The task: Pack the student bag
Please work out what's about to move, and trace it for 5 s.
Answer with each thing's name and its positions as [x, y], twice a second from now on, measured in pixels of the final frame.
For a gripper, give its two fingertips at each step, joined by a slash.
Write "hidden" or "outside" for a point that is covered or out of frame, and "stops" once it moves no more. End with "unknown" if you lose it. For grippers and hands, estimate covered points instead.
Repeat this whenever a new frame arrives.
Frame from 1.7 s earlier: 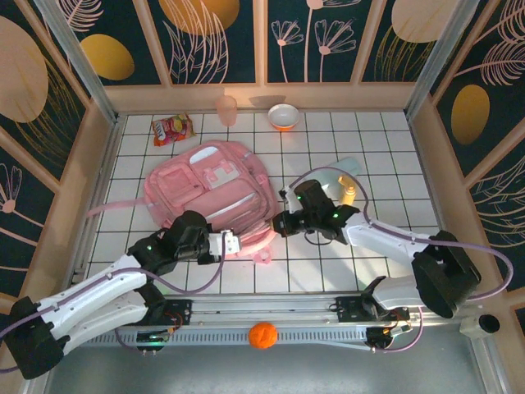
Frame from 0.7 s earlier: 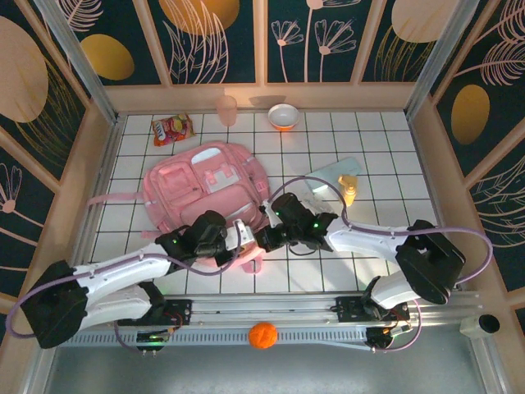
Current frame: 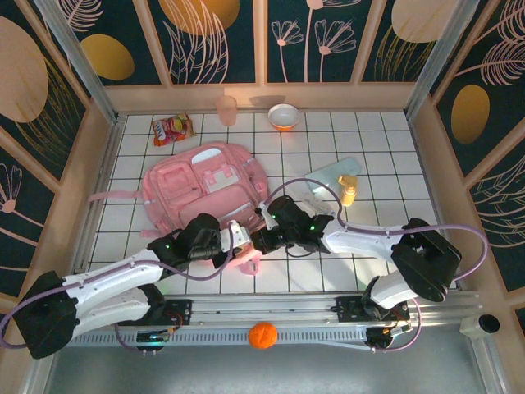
pink backpack: [207, 202] [207, 202] [215, 201] [227, 199] [228, 199] [229, 201] [226, 204] [226, 204] [227, 201] [227, 204] [227, 205]
robot's left gripper: [242, 243]/[242, 243] [231, 242]/[231, 242] [207, 227]/[211, 240] [238, 229]/[242, 251] [239, 238]/[239, 238] [238, 240]/[238, 240] [217, 212]/[225, 234] [218, 211]/[223, 237] [225, 213]/[225, 214] [221, 209]/[221, 209] [221, 210]/[221, 210]
robot's right gripper: [254, 242]/[254, 242] [268, 228]/[268, 228] [253, 244]/[253, 244] [251, 246]/[251, 246] [267, 228]/[267, 228] [287, 207]/[287, 207] [285, 193]/[295, 192] [278, 201]/[289, 196] [284, 203]/[296, 194] [281, 200]/[286, 185] [274, 199]/[275, 185]

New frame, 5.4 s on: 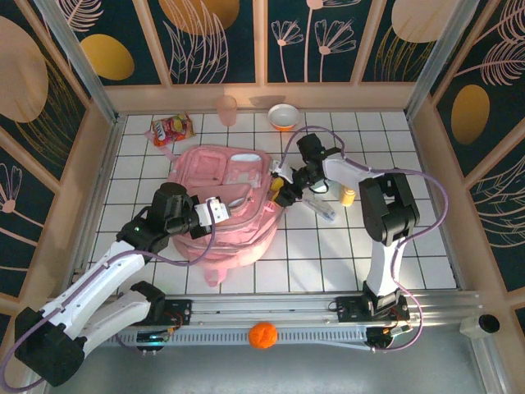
pink backpack: [227, 206] [227, 207] [227, 207] [226, 204] [224, 201] [223, 199] [224, 199] [221, 200] [213, 204] [215, 195] [218, 194]
robot's left gripper: [222, 210]/[222, 210] [223, 209]/[223, 210] [223, 209]/[223, 210] [221, 205]/[221, 205] [220, 200]/[220, 200] [220, 196]/[220, 197] [225, 199]/[226, 199] [234, 203]/[234, 203] [235, 195]/[236, 195] [240, 178]/[240, 178] [242, 172]/[242, 172]
robot's right gripper: [271, 202]/[272, 191] [270, 200]/[270, 195] [271, 200]/[271, 196] [272, 195]/[272, 195] [270, 196]/[270, 196] [253, 210]/[253, 210] [252, 213]/[252, 213] [265, 204]/[265, 204] [259, 202]/[259, 202] [247, 219]/[247, 219] [239, 230]/[239, 230]

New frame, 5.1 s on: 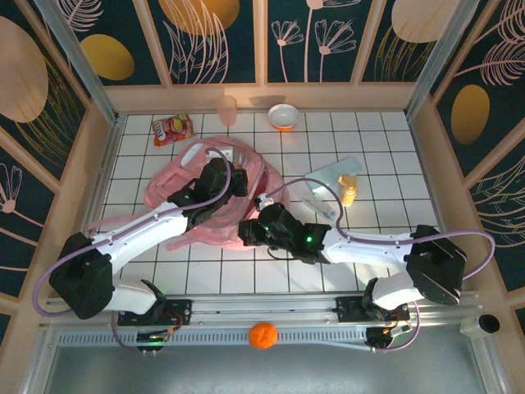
pink backpack: [218, 194] [221, 192] [224, 194] [227, 197] [228, 197] [226, 196] [225, 195] [225, 195] [229, 193] [235, 190] [238, 197]
robot's left gripper: [241, 171]/[242, 171] [239, 170]/[240, 170] [246, 178]/[246, 178] [244, 171]/[252, 175] [210, 189]/[229, 192] [207, 223]/[224, 225] [215, 227]/[228, 228] [221, 224]/[226, 225] [222, 222]/[222, 222] [204, 217]/[204, 217] [187, 206]/[187, 206]
robot's right gripper: [239, 229]/[239, 229] [257, 196]/[267, 198] [250, 191]/[261, 196] [252, 195]/[252, 195] [246, 189]/[247, 189] [238, 185]/[238, 186] [237, 184]/[238, 185] [238, 182]/[238, 182] [238, 183]/[238, 183] [249, 176]/[249, 176] [253, 175]/[253, 175]

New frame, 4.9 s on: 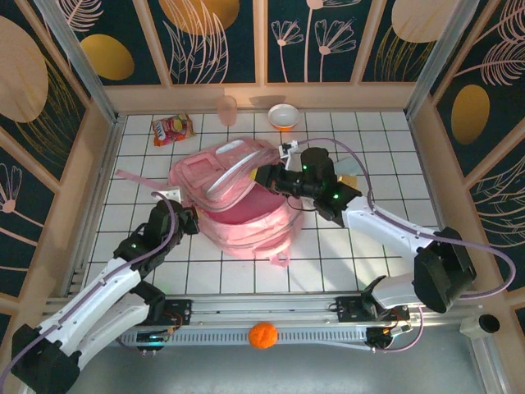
pink backpack: [238, 197] [240, 199] [238, 196] [231, 189] stops
robot's left gripper: [191, 209]/[191, 209] [175, 190]/[187, 187] [168, 165]/[194, 175] [168, 157]/[194, 166] [177, 170]/[201, 178] [192, 173]/[213, 181] stops
robot's right gripper: [251, 176]/[251, 176] [255, 171]/[255, 172] [238, 168]/[238, 168] [222, 177]/[227, 181] [239, 218]/[251, 223] [302, 174]/[319, 180] [307, 175]/[325, 185] [309, 169]/[331, 184] [316, 160]/[336, 176] [321, 152]/[341, 166] [317, 144]/[339, 149]

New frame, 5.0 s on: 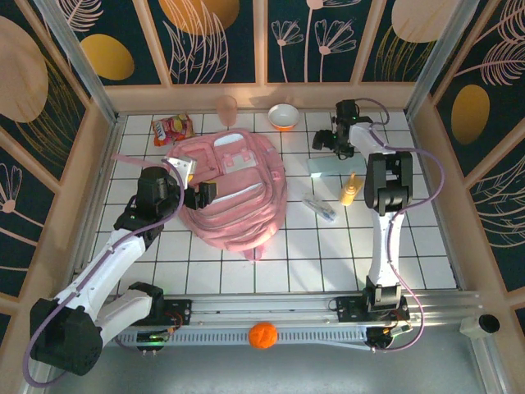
light blue pencil case: [337, 166] [337, 177] [337, 183] [338, 184] [339, 184] [341, 182] [342, 155] [339, 140] [320, 155] [289, 188] [259, 206]
yellow glue bottle: [351, 190] [351, 194] [350, 202] [349, 204] [349, 204] [344, 209] stops
robot's left gripper: [192, 176]/[214, 183] [193, 177]/[214, 184] [193, 177]/[214, 184] [192, 178]/[213, 185] [192, 178]/[213, 185] [193, 178]/[213, 185] [213, 181]/[229, 199] [222, 189]/[237, 210] [227, 170]/[227, 170] [228, 162]/[229, 162] [229, 161]/[229, 161]
robot's right gripper: [318, 147]/[339, 152] [321, 163]/[343, 168] [317, 164]/[341, 154] [320, 181]/[341, 167] [319, 184]/[338, 171] [323, 181]/[336, 173] [329, 140]/[344, 132] [323, 136]/[340, 128] [307, 142]/[323, 138] [288, 172]/[299, 182] [264, 188]/[270, 203]

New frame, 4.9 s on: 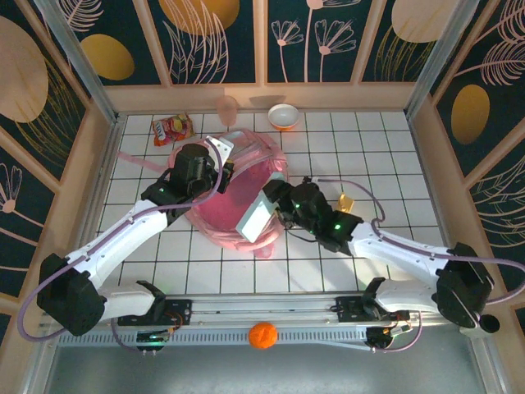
light blue pencil case: [262, 207] [250, 202] [241, 188] [238, 181] [235, 179] [234, 179] hidden hidden hidden hidden hidden
robot's left gripper: [228, 161]/[229, 161] [229, 161]/[229, 161] [231, 161]/[231, 161] [231, 159]/[231, 160] [230, 159]/[231, 159] [233, 165]/[233, 165] [249, 214]/[249, 215] [265, 208]/[267, 211] [206, 169]/[225, 178] [189, 199]/[209, 199] [191, 211]/[210, 209]
robot's right gripper: [266, 188]/[273, 202] [257, 185]/[262, 201] [248, 171]/[251, 187] [246, 164]/[249, 184] [246, 167]/[250, 187] [274, 165]/[278, 186] [301, 172]/[309, 191] [300, 176]/[312, 192] [286, 179]/[303, 189] [274, 184]/[290, 193] [271, 192]/[287, 200]

